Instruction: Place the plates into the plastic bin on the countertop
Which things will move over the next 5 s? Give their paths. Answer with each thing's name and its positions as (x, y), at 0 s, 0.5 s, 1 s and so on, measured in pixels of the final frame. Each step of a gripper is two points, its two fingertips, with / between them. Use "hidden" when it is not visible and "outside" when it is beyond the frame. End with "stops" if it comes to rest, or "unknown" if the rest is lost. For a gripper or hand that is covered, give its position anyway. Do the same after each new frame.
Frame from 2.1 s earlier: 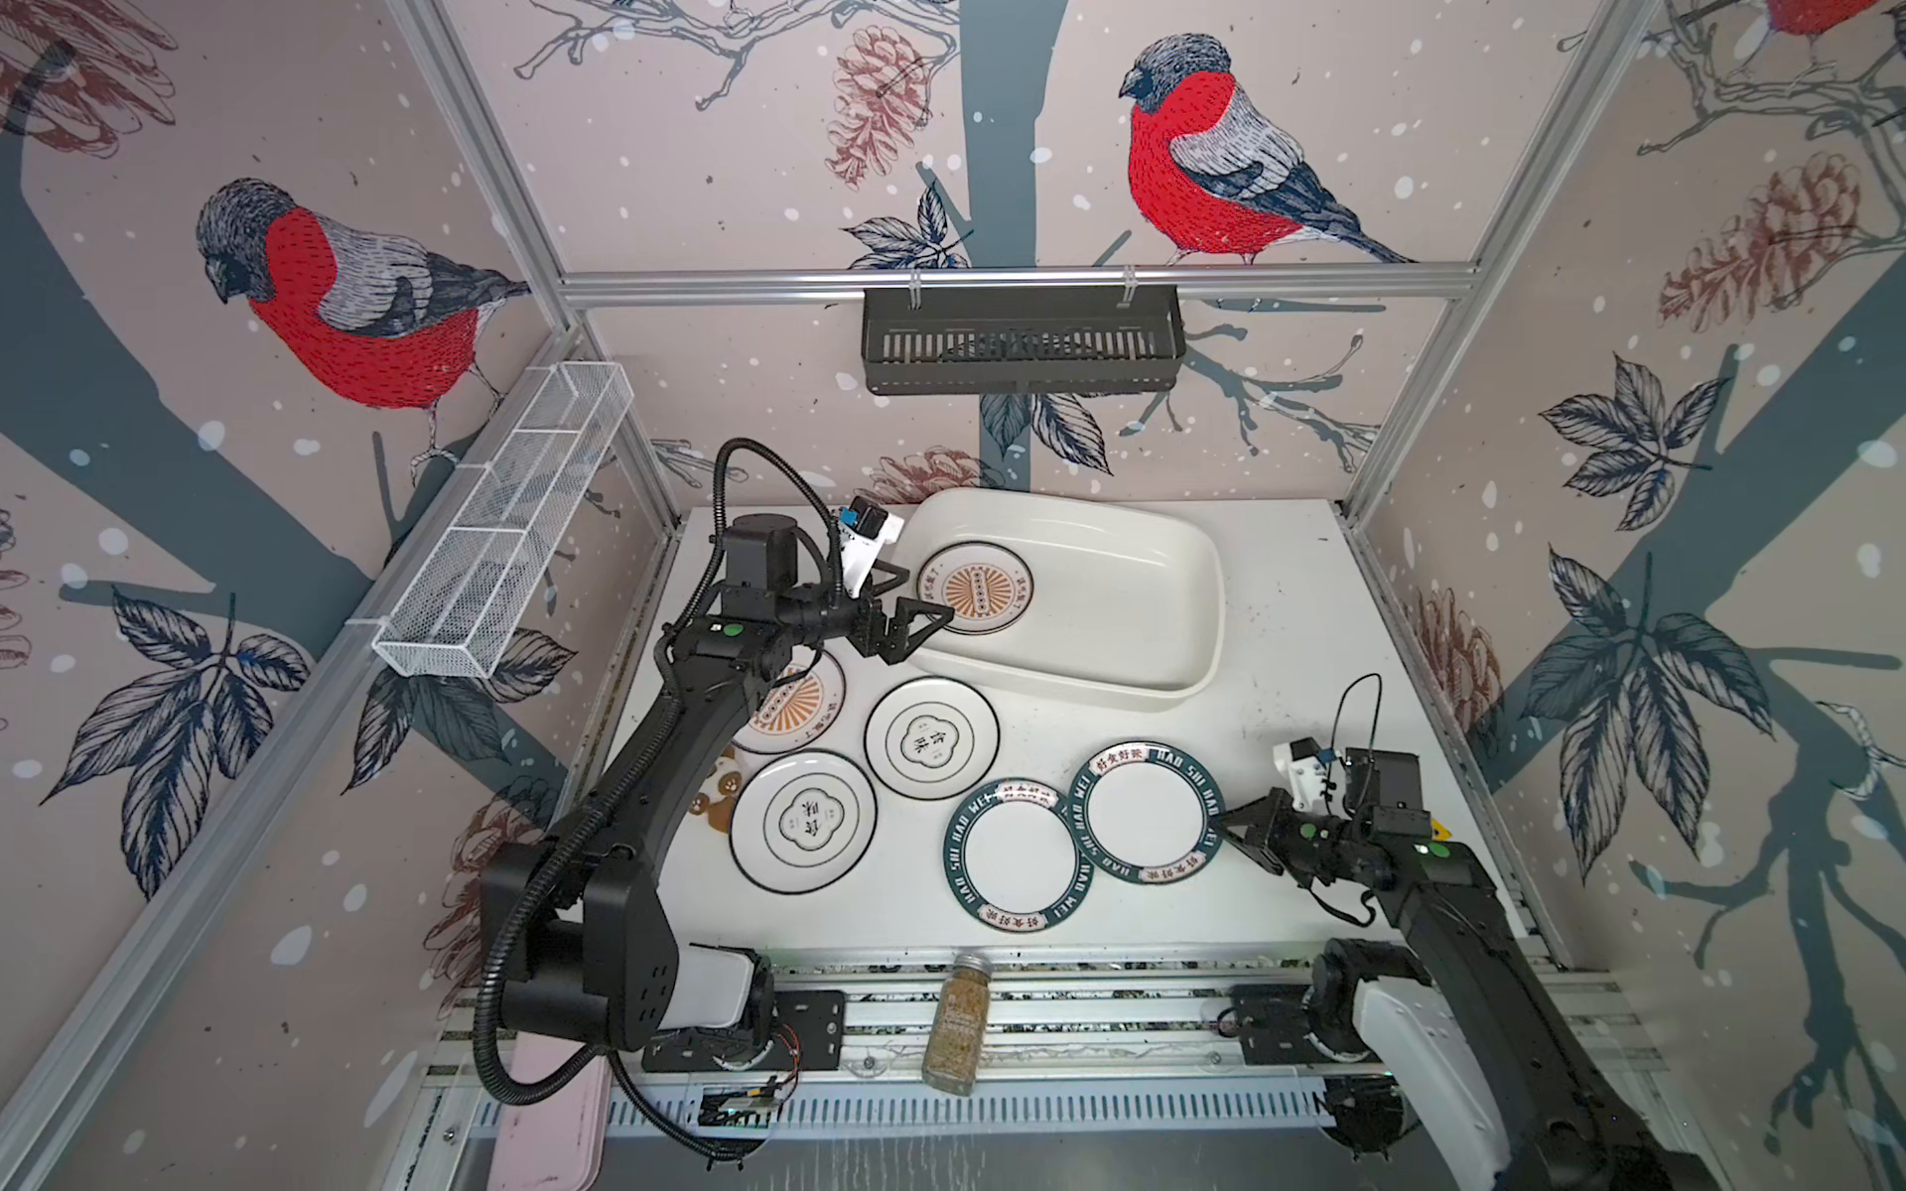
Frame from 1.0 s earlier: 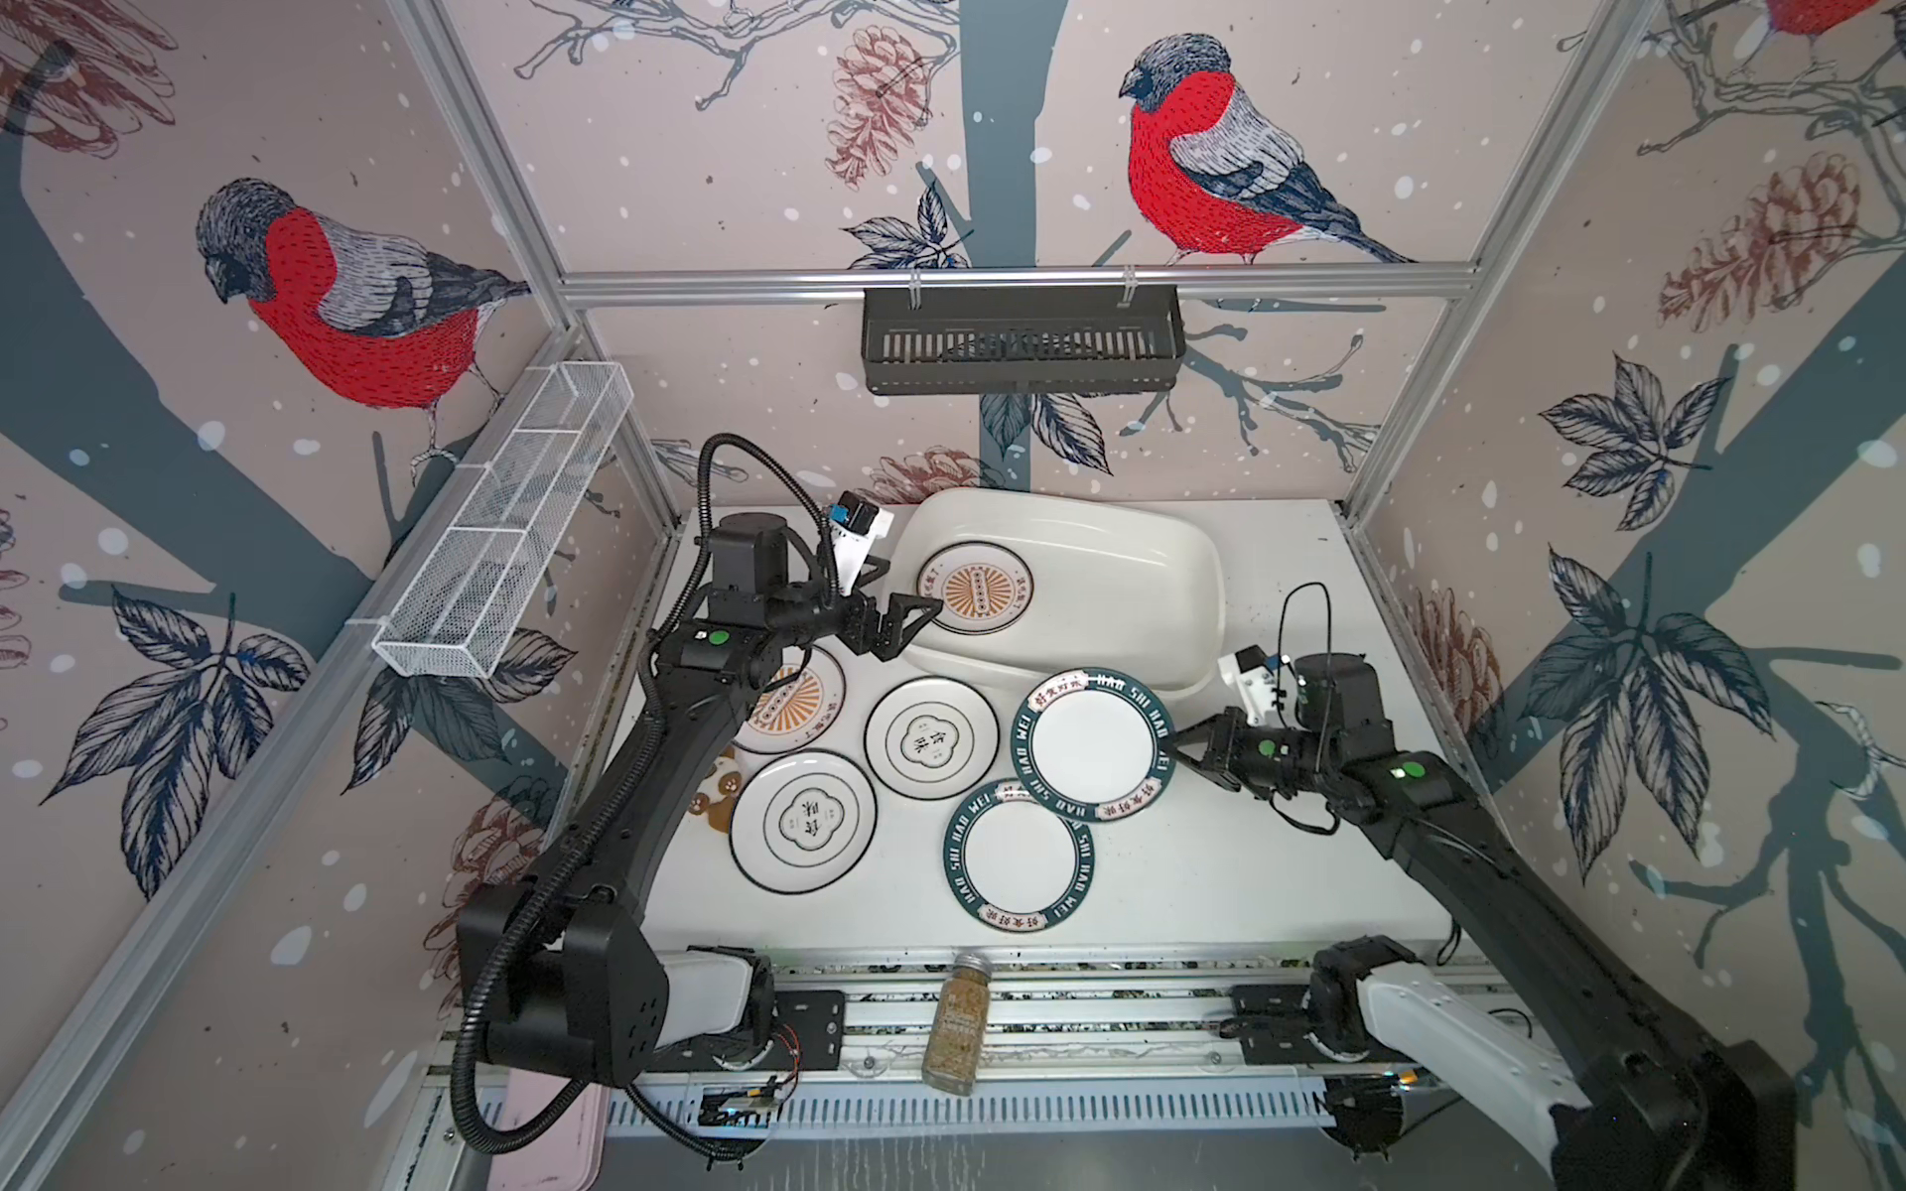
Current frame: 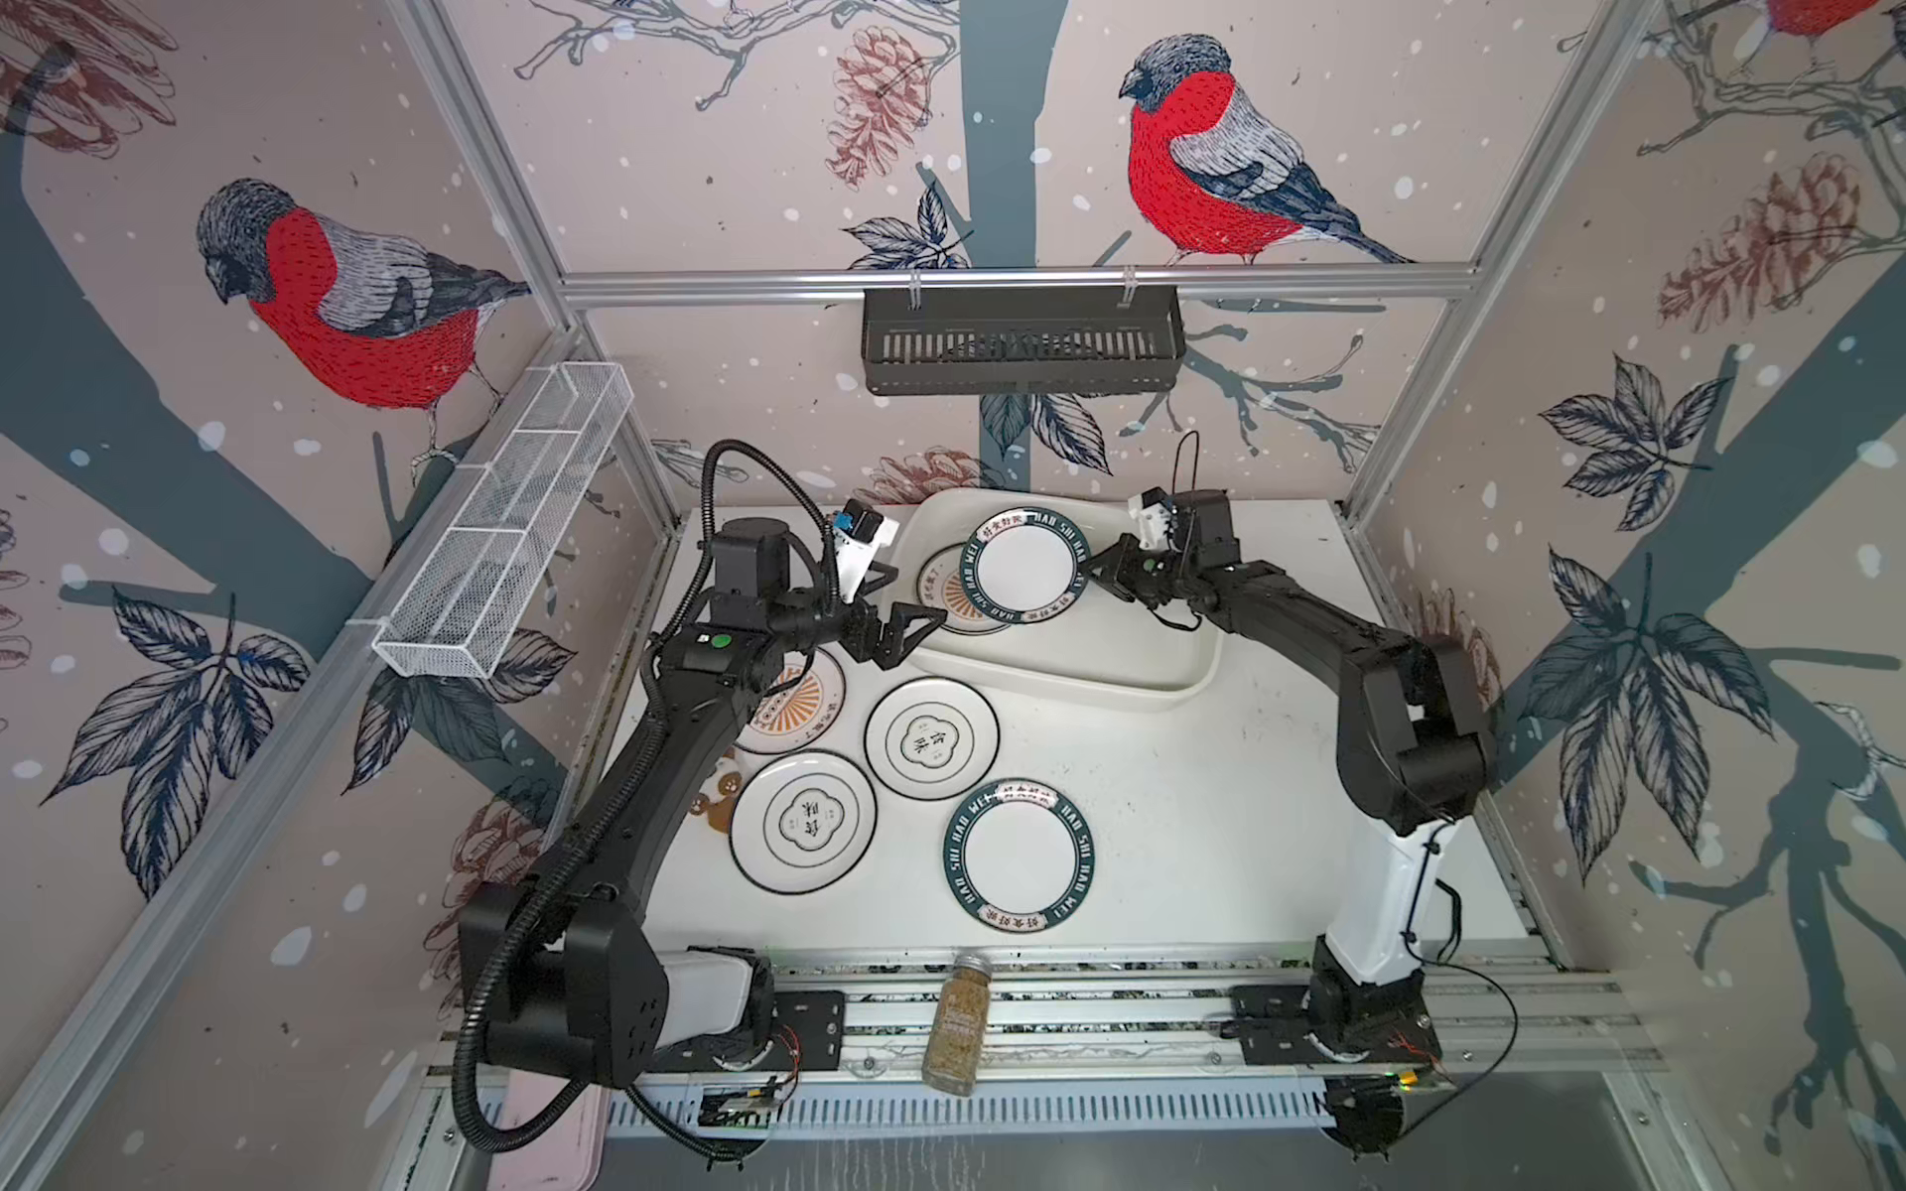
green-rimmed plate: (1024, 566) (1003, 572) (990, 577) (986, 579) stops
robot's left gripper: (898, 573)/(944, 614) (905, 582)/(949, 620) (909, 585)/(951, 621) (910, 586)/(952, 622) (911, 585)/(952, 622) (911, 586)/(952, 623) (911, 586)/(952, 623) (910, 582)/(952, 620) (879, 562)/(932, 605) (848, 568)/(907, 600) (841, 585)/(901, 604)
robot's right gripper: (1081, 564)/(1083, 565) (1052, 570)/(1053, 570) (1042, 573)/(1042, 574) (1036, 572)/(1039, 574) (1034, 575)/(1041, 580) (1024, 572)/(1034, 579) (1023, 572)/(1035, 579) (1026, 570)/(1038, 578) (1068, 571)/(1085, 578) (1119, 672)/(1138, 675) (1120, 729)/(1136, 732)

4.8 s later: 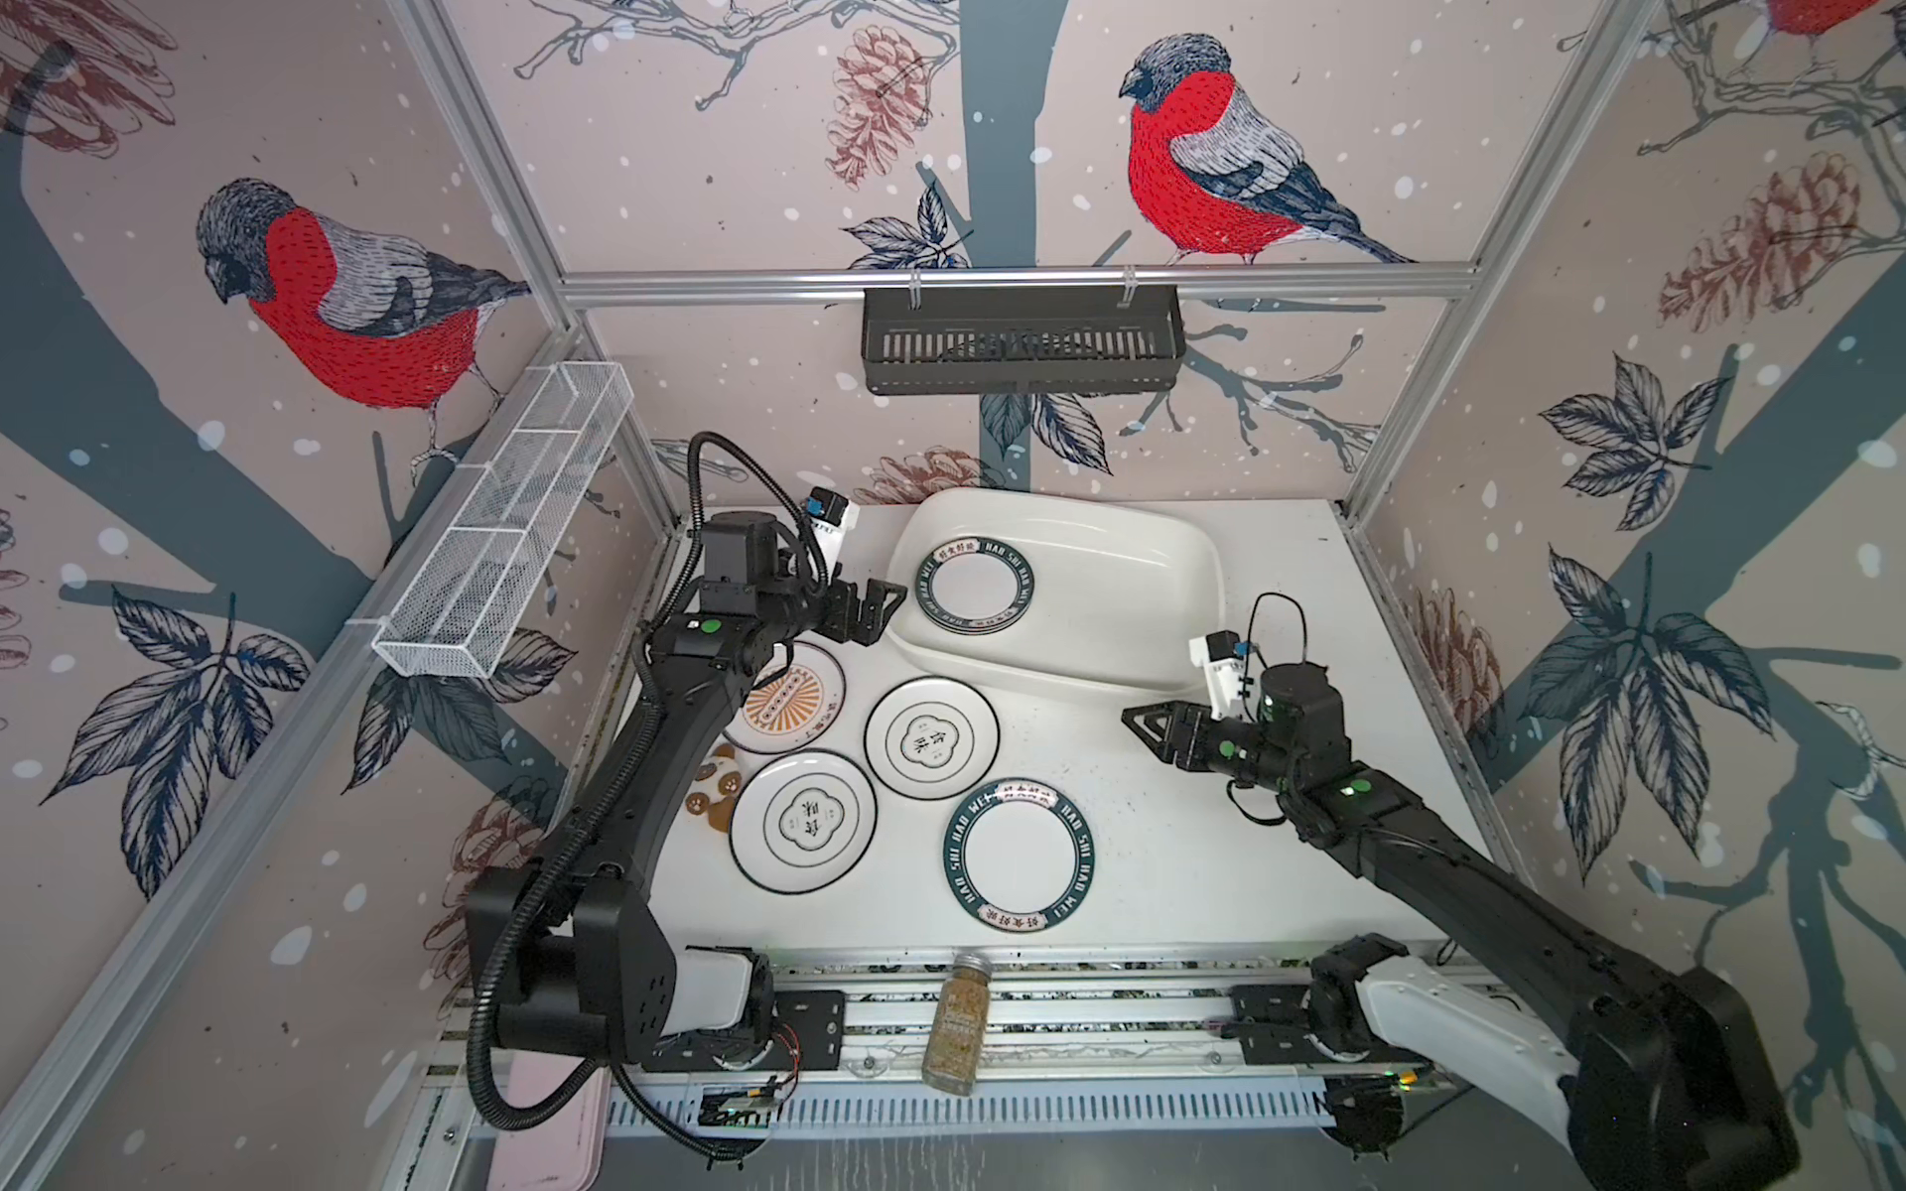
robot's left gripper: (841, 568)/(903, 592) (846, 578)/(903, 599) (911, 584)/(956, 624) (939, 588)/(980, 633) (943, 596)/(983, 639) stops
robot's right gripper: (1123, 714)/(1140, 716) (1116, 780)/(1132, 783) (1116, 813)/(1132, 819) (1113, 828)/(1131, 835) (1105, 843)/(1124, 850) (1084, 857)/(1101, 861) (1077, 854)/(1093, 858) (1071, 851)/(1083, 856) stops

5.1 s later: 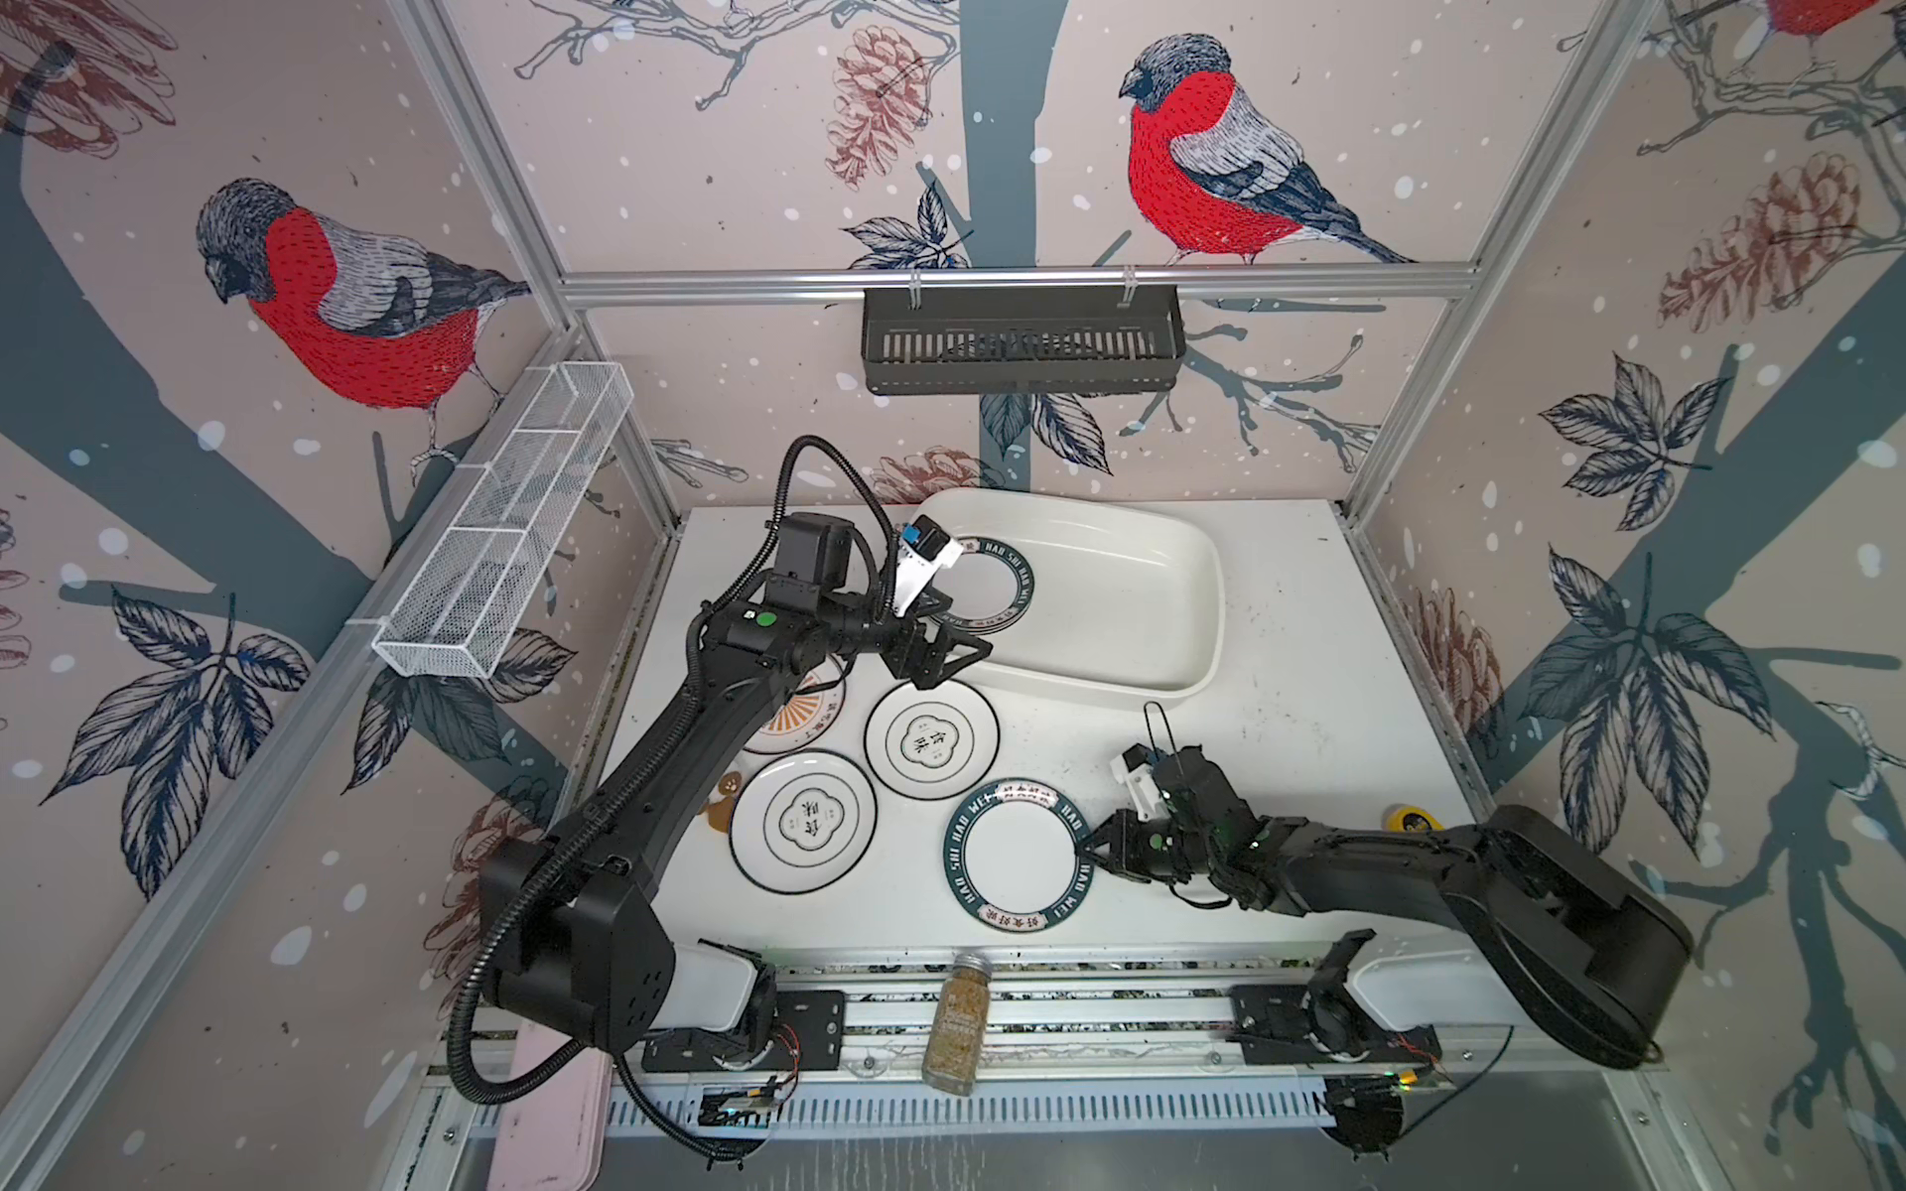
green-rimmed plate: (1019, 855) (1019, 849) (1032, 843) (1036, 839) (1030, 832) (1030, 805) (1048, 738) (1085, 636) (1090, 599) (1046, 585) (1019, 578)
robot's left gripper: (952, 603)/(989, 648) (953, 602)/(989, 646) (952, 600)/(989, 645) (952, 600)/(989, 645) (949, 591)/(988, 636) (945, 580)/(986, 625) (927, 572)/(970, 618) (911, 571)/(956, 616) (909, 573)/(954, 620) (897, 565)/(945, 610) (888, 567)/(938, 609)
robot's right gripper: (1072, 844)/(1077, 847) (1075, 835)/(1077, 835) (1091, 830)/(1092, 830) (1094, 826)/(1095, 827) (1090, 815)/(1091, 815) (1091, 787)/(1092, 787) (1101, 739)/(1102, 740) (1152, 634)/(1153, 635) (1150, 602)/(1151, 603) (1101, 581)/(1102, 582) (1063, 571)/(1064, 571)

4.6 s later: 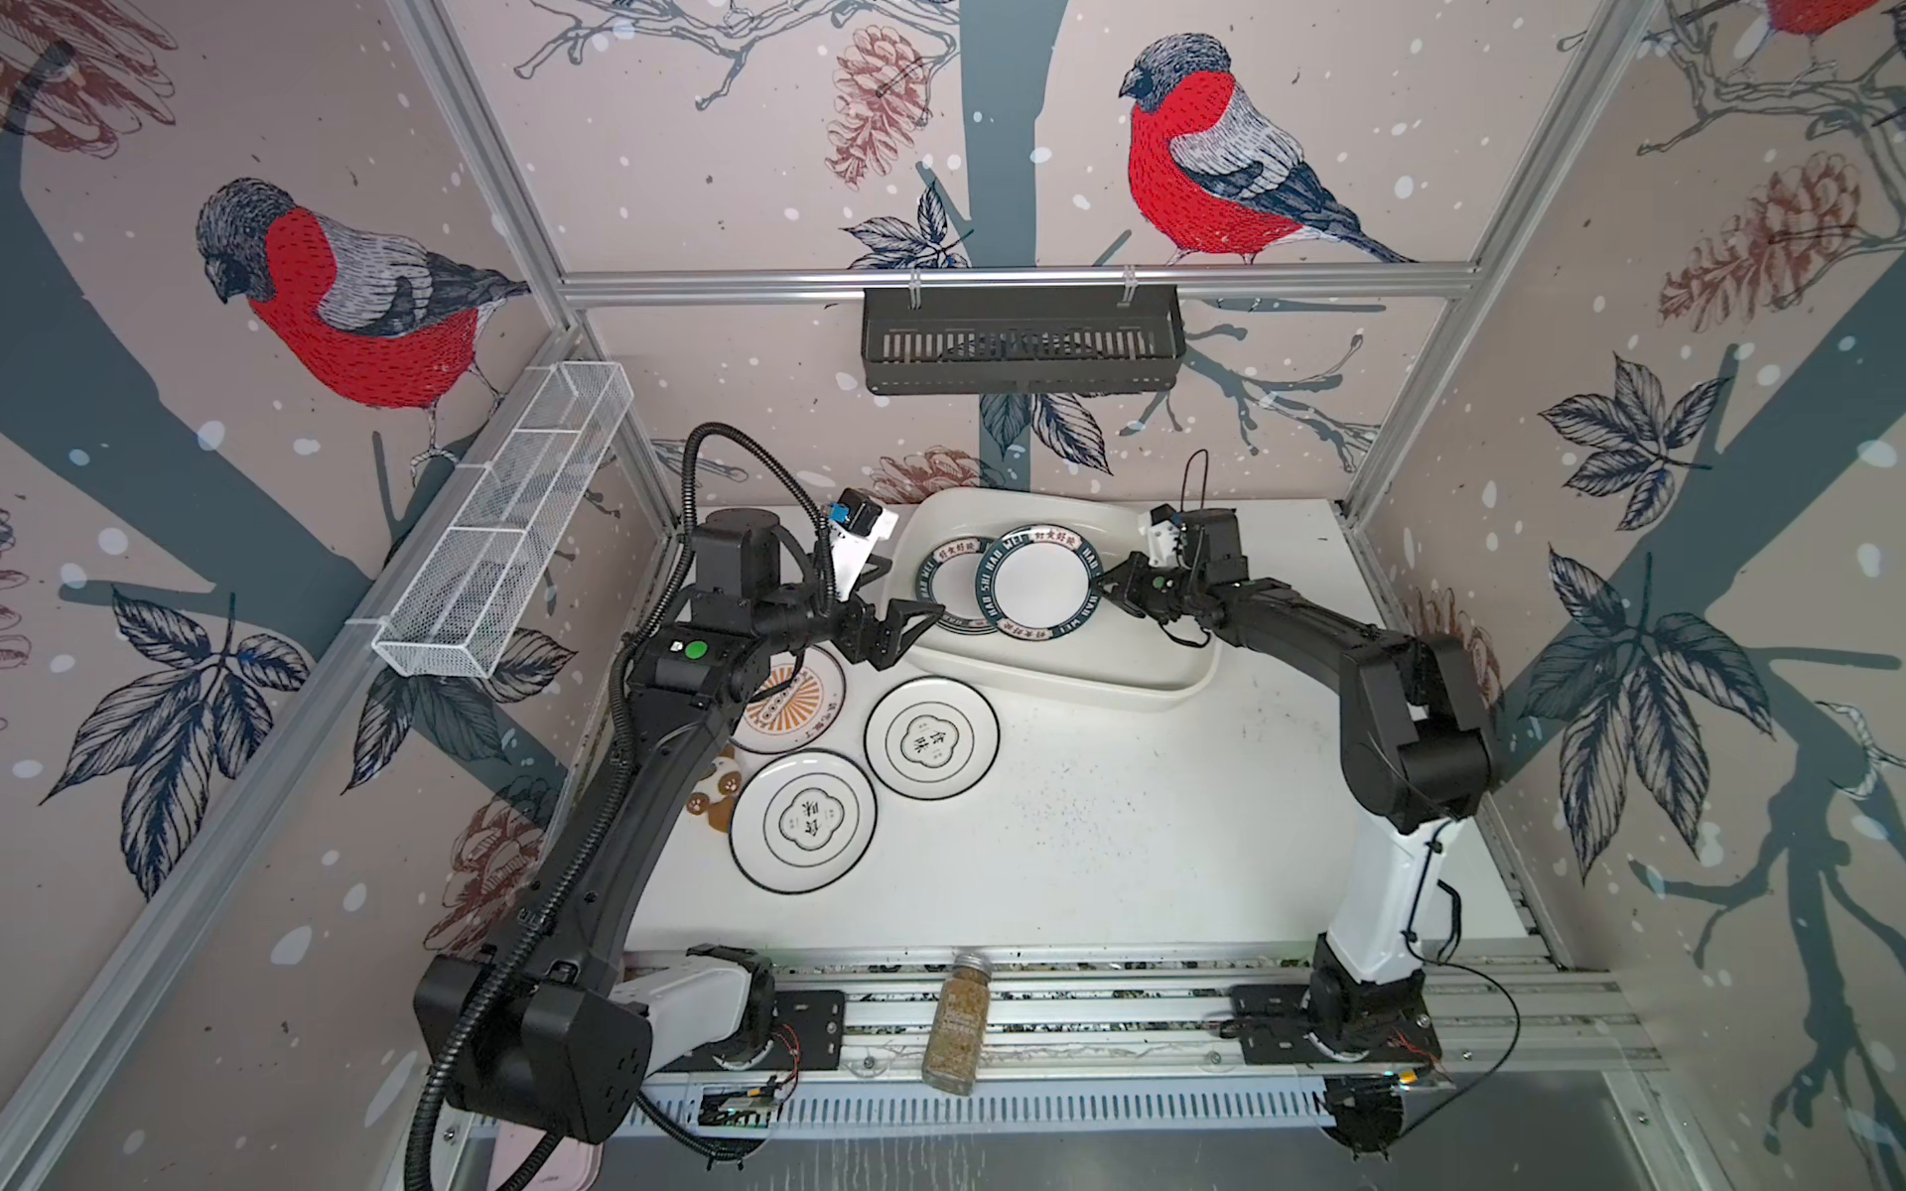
green-rimmed plate: (1039, 584) (1016, 577) (993, 570) (989, 572) stops
robot's right gripper: (1093, 580)/(1094, 581) (1059, 569)/(1060, 570) (1038, 566)/(1039, 567) (1035, 567)/(1038, 570) (1032, 568)/(1040, 574) (1028, 570)/(1040, 576) (1026, 574)/(1039, 580) (1051, 571)/(1065, 577) (1015, 767)/(1028, 768) (1006, 778)/(1019, 784) (987, 769)/(998, 780)

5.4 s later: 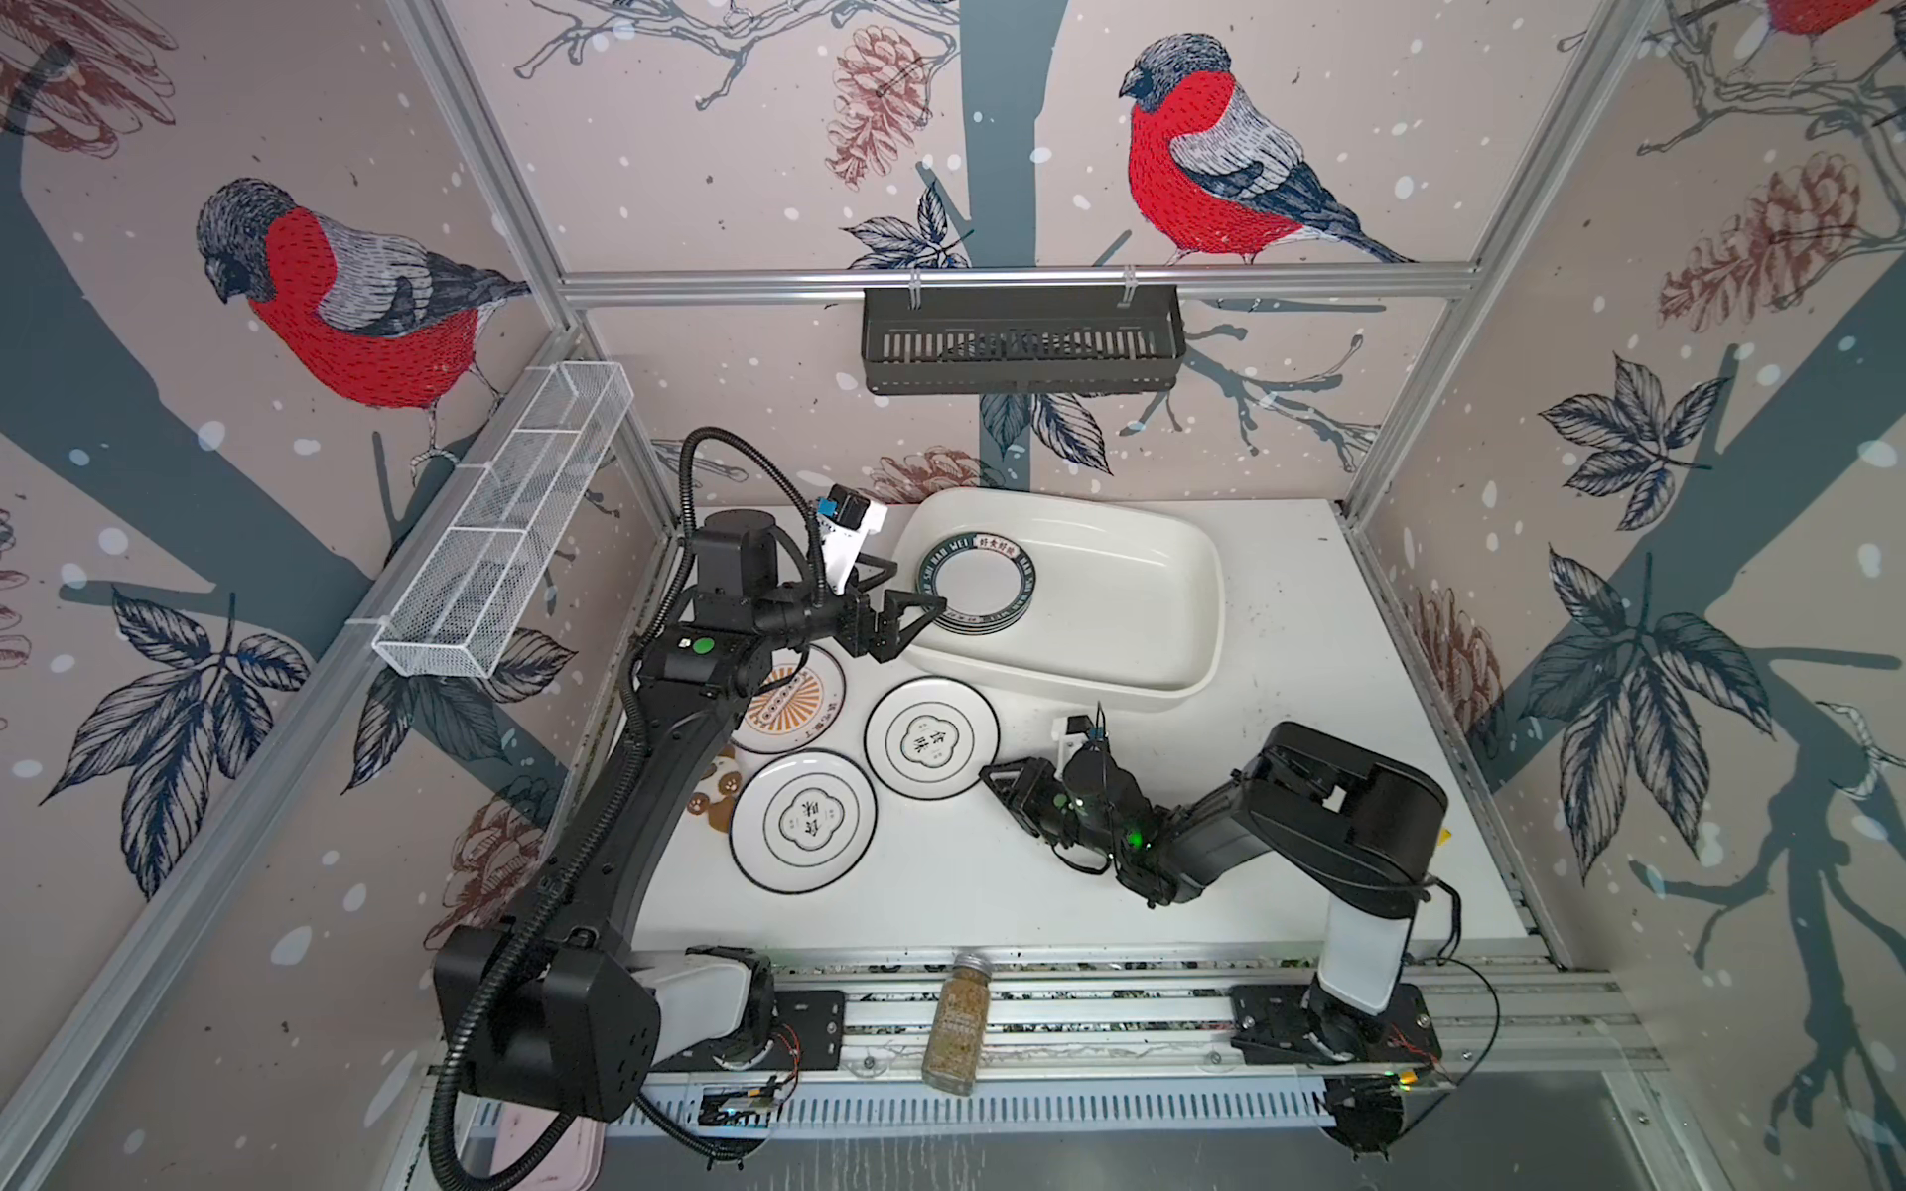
robot's left gripper: (897, 567)/(943, 603) (897, 565)/(943, 601) (898, 568)/(943, 604) (899, 567)/(944, 603) (899, 567)/(944, 603) (899, 567)/(944, 603) (898, 564)/(943, 600) (889, 550)/(939, 586) (882, 544)/(935, 577) (869, 531)/(926, 564) (859, 518)/(920, 542)

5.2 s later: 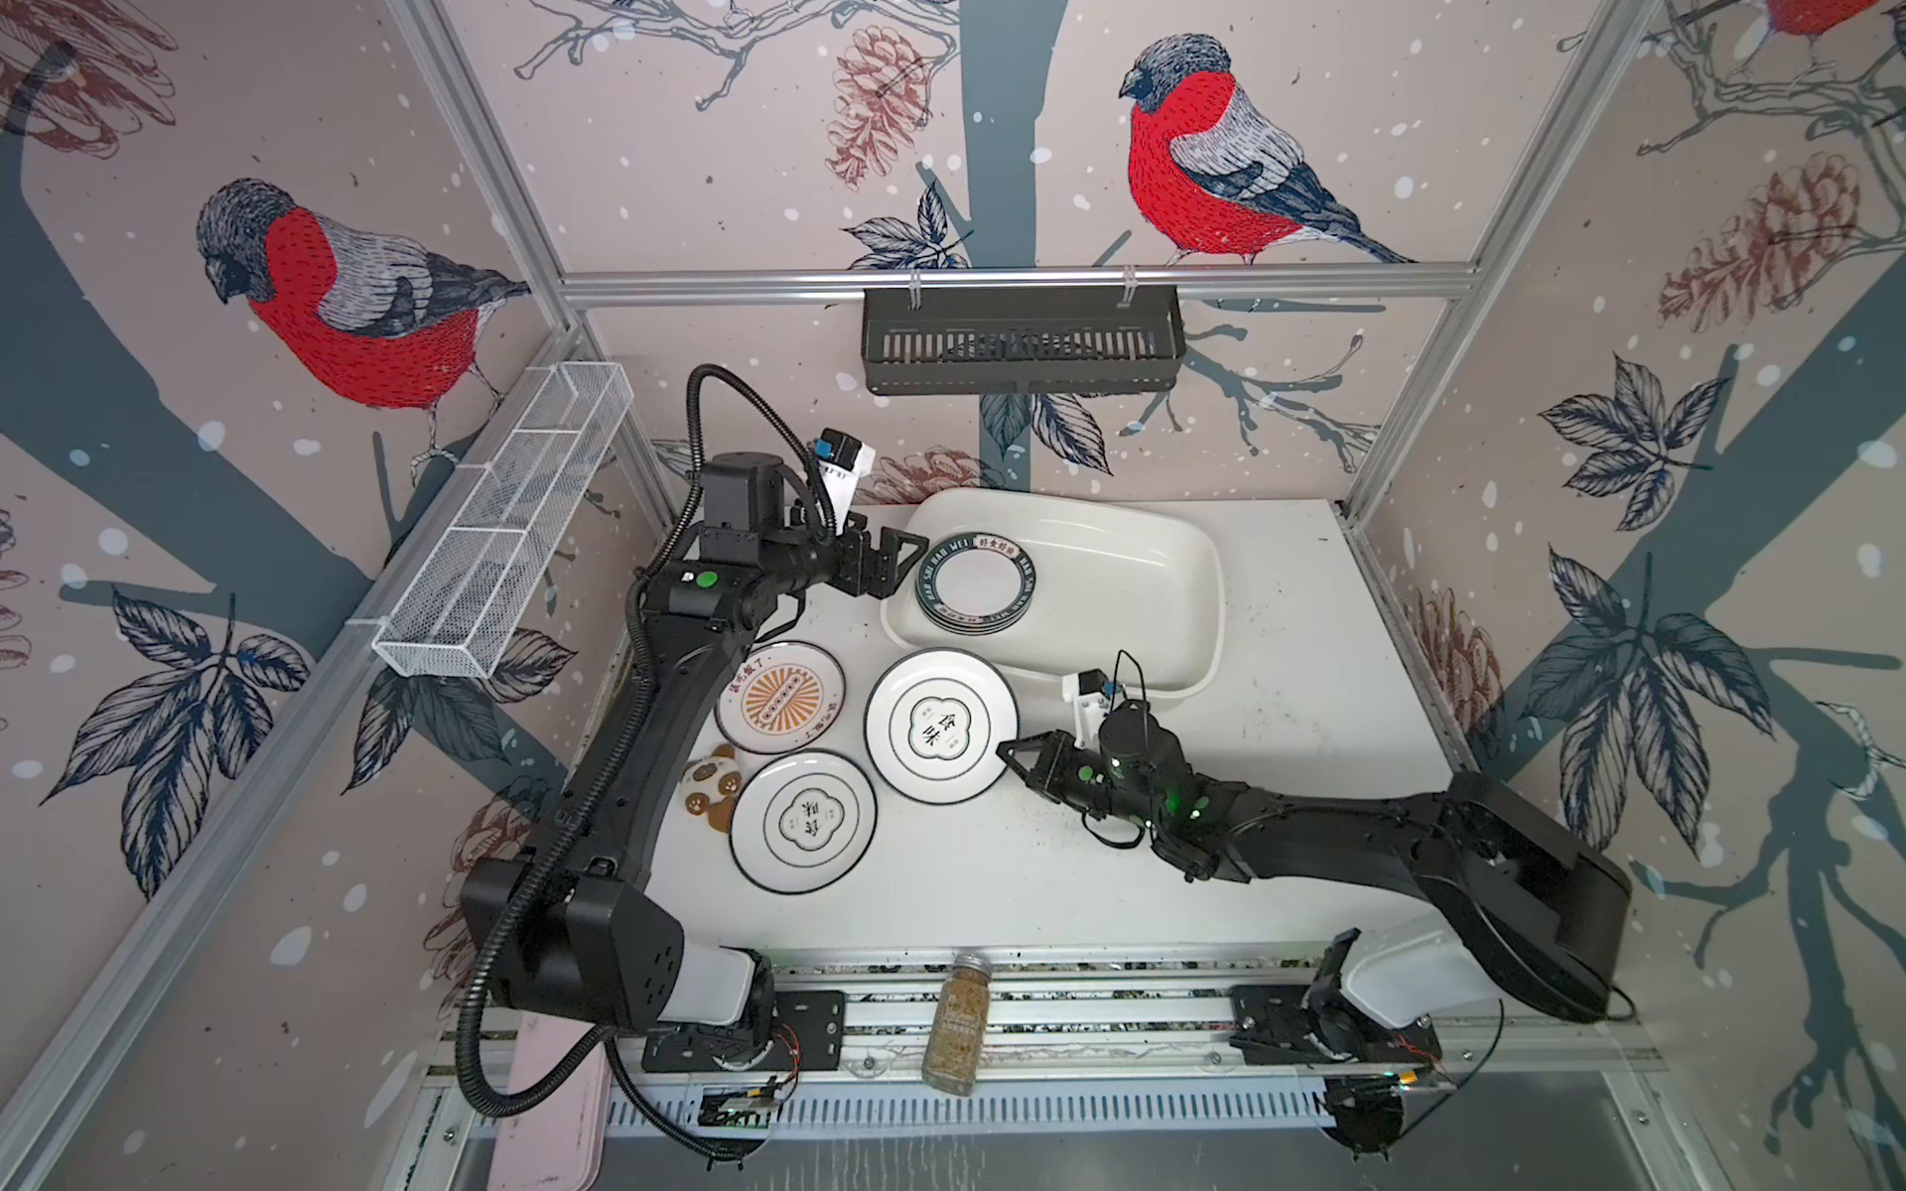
white plate with thin black rim: (941, 727) (994, 666) (1045, 614) (1058, 603) (1061, 598) (1064, 593) (1068, 585) (1074, 572) (1086, 566) (1123, 581) (1128, 602)
robot's left gripper: (867, 520)/(925, 543) (908, 554)/(951, 565) (971, 556)/(1000, 561) (991, 571)/(1013, 573) (1003, 577)/(1016, 577) (1009, 575)/(1014, 575) (1012, 573)/(1014, 573) (1012, 562)/(1015, 562) (1035, 554)/(1038, 554) (1073, 571)/(1076, 570) (1081, 590)/(1085, 590)
robot's right gripper: (997, 747)/(998, 748) (1057, 682)/(1058, 683) (1101, 644)/(1102, 645) (1112, 632)/(1113, 633) (1117, 621)/(1118, 622) (1117, 618)/(1118, 619) (1114, 614)/(1120, 619) (1159, 593)/(1170, 607) (1237, 617)/(1252, 631) (1247, 667)/(1263, 684) (1245, 681)/(1261, 699)

